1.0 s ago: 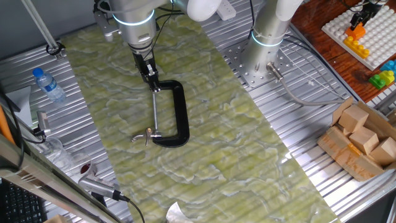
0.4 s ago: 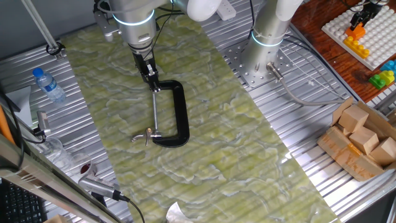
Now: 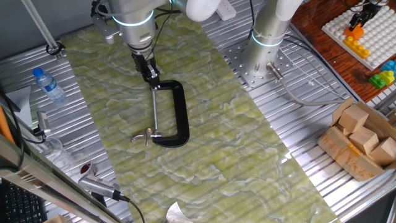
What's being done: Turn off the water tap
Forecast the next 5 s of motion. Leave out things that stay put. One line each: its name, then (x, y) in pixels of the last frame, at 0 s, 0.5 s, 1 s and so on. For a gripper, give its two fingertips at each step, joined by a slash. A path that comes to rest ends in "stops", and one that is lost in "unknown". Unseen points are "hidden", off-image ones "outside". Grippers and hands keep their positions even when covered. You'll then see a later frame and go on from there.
gripper: (158, 89)/(148, 75) (155, 87)/(152, 83) (149, 102)/(149, 102) (147, 120)/(147, 120) (147, 133)/(147, 133) (150, 134)/(150, 134) (150, 134)/(150, 134) (150, 135)/(150, 135) (150, 135)/(150, 135) (155, 142)/(155, 142) (154, 145)/(154, 145)

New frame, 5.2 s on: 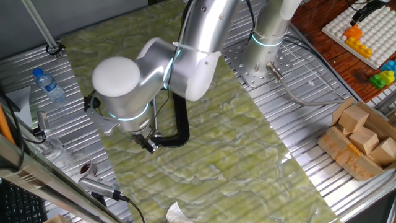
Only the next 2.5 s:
gripper: (152, 147)/(152, 147) (149, 145)/(149, 145) (144, 140)/(144, 140) (141, 136)/(141, 136) (139, 131)/(139, 131) (140, 131)/(140, 131)

